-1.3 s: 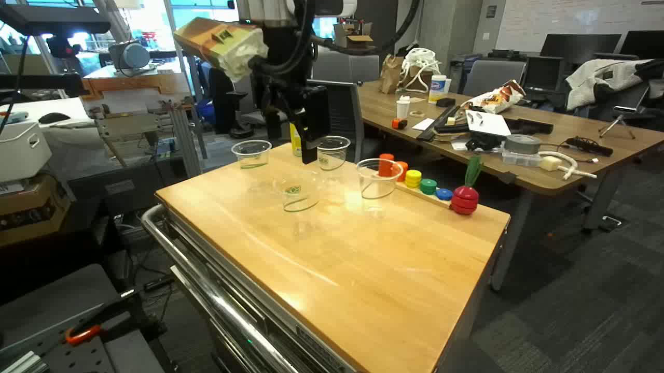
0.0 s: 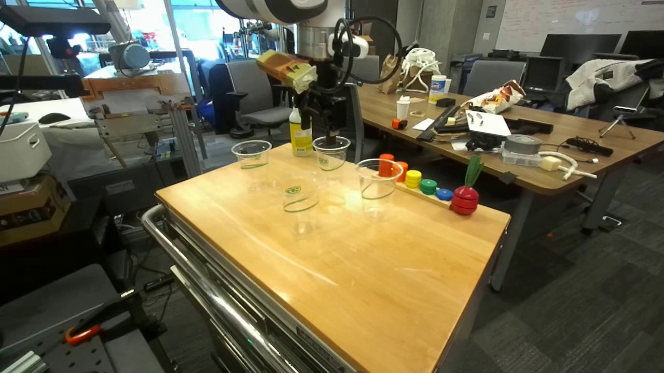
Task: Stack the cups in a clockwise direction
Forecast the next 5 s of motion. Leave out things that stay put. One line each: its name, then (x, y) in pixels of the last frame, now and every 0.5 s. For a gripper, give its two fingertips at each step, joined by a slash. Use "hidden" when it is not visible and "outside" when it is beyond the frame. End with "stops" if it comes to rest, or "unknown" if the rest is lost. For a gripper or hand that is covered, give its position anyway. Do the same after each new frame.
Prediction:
clear plastic cup: (332, 159) (332, 159) (332, 160) (333, 157) (341, 140) (348, 124) (358, 125) (368, 131) (378, 137) (381, 162) (382, 189)
gripper: (330, 145)/(306, 131) (352, 154)/(335, 138) (360, 155)/(352, 147) (350, 155)/(349, 154) (338, 155)/(336, 153) (364, 124)/(363, 122) (391, 102)/(390, 100) (409, 70)/(408, 67) (396, 110)/(394, 107) (402, 183)/(400, 180) (411, 181)/(405, 172)

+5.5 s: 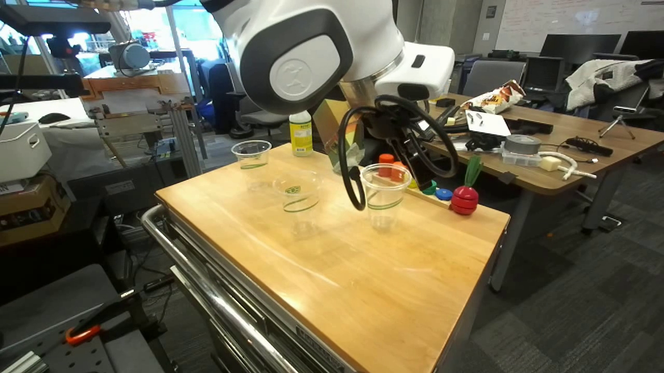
clear plastic cup: (385, 194) (384, 194) (384, 194) (384, 194) (385, 194) (386, 194) (385, 178) (370, 130) (326, 107) (305, 116) (303, 138)
clear plastic cup: (385, 198) (384, 198) (384, 198) (384, 198) (385, 198) (386, 198) (385, 182) (370, 136) (326, 114) (305, 123) (304, 144)
gripper: (424, 186)/(403, 160) (400, 192)/(377, 165) (409, 174)/(384, 153) (395, 197)/(373, 176) (389, 204)/(380, 192) (395, 195)/(393, 192) (394, 190)/(392, 187) (380, 135)/(378, 131) (333, 98)/(331, 93) (296, 126)/(295, 121) (305, 153)/(303, 149)

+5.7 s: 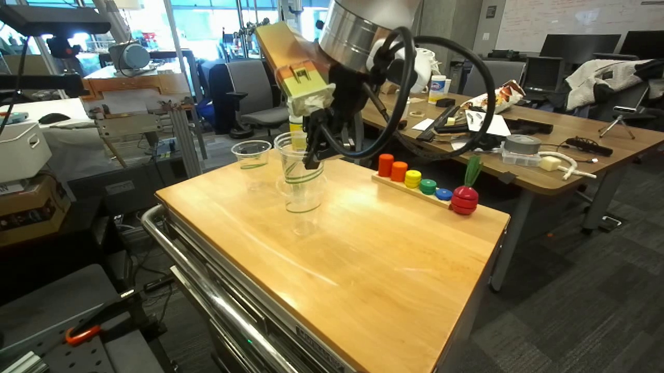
clear plastic cup: (301, 168) (301, 198) (301, 200) (303, 200) (310, 199) (313, 192) (301, 176) (286, 148) (270, 125) (258, 128) (245, 131)
clear plastic cup: (302, 173) (302, 201) (302, 203) (304, 203) (310, 202) (313, 195) (301, 180) (286, 152) (271, 128) (259, 131) (246, 134)
clear plastic cup: (302, 204) (302, 206) (302, 206) (304, 206) (311, 205) (313, 198) (302, 184) (288, 156) (272, 132) (260, 135) (247, 138)
gripper: (310, 170)/(308, 166) (308, 188)/(296, 167) (324, 203)/(299, 169) (337, 215)/(313, 185) (336, 213)/(326, 200) (331, 204)/(328, 202) (319, 199)/(317, 196) (299, 147)/(296, 145) (283, 116)/(281, 115) (270, 114)/(268, 112) (256, 123)/(254, 121)

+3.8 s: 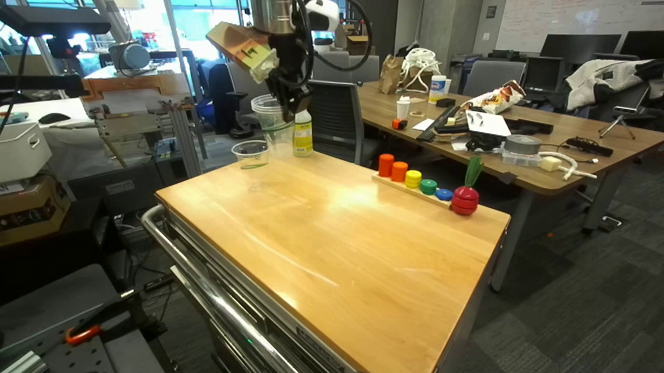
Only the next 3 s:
clear plastic cup: (275, 123) (263, 126) (250, 130) (244, 139) (252, 160) stops
clear plastic cup: (276, 126) (264, 130) (251, 133) (245, 141) (253, 162) stops
clear plastic cup: (277, 131) (265, 134) (252, 137) (246, 145) (253, 164) stops
gripper: (290, 122)/(288, 121) (274, 114)/(272, 113) (260, 117)/(258, 115) (255, 138)/(253, 136) (262, 151)/(249, 141) (278, 146)/(254, 133) (290, 115)/(264, 110)

